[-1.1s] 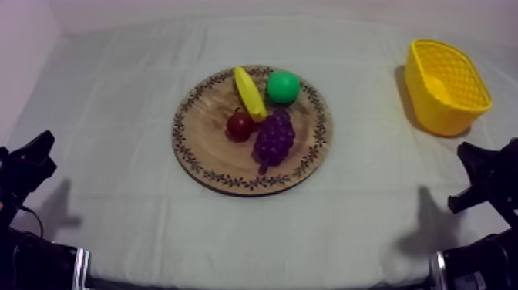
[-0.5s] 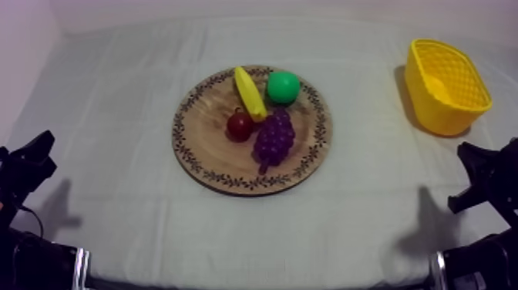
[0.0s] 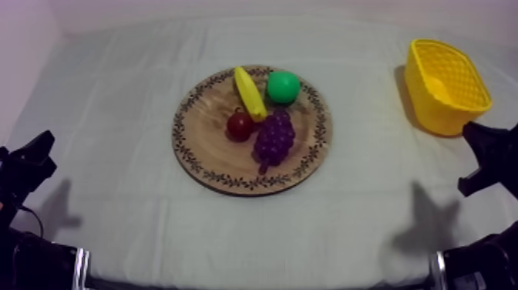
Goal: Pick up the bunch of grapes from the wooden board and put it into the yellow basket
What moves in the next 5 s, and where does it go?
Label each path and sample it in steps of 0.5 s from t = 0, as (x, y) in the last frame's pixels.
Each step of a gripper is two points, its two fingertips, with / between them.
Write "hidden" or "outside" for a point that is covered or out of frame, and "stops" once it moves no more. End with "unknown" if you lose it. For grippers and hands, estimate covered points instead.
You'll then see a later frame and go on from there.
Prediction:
purple bunch of grapes: (274, 139) (274, 139) (274, 139) (274, 139) (274, 139) (274, 139) (274, 139) (274, 139) (274, 139) (276, 133) (328, 83)
robot's right gripper: (471, 132)/(472, 131) (460, 75)/(461, 74) (391, 20)/(392, 19) outside (291, 16)/(291, 16) (264, 49)/(310, 38) (254, 88)/(315, 69) (257, 130)/(311, 108) (249, 141)/(298, 121) (257, 134)/(291, 119) (287, 78)/(323, 67)

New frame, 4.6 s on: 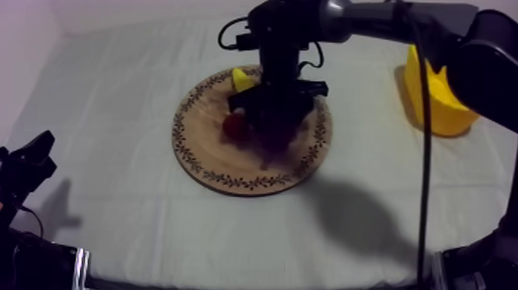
purple bunch of grapes: (277, 131) (340, 71) (404, 11) (446, 28) (461, 64) (450, 76) (439, 88) stops
small red apple: (236, 127) (240, 126) (244, 126) (237, 125) (253, 122) (247, 125) (241, 128) (244, 127) (247, 127) (245, 126) (241, 126)
robot's right gripper: (259, 128)/(293, 114) (300, 62)/(336, 52) (383, 2)/outside (433, 21)/(461, 19) (446, 58)/(470, 52) (436, 68)/(468, 61) (454, 43)/(486, 38) (487, 45)/(511, 44) (486, 109)/(510, 105) (482, 143)/(494, 141) (487, 147)/(488, 147)

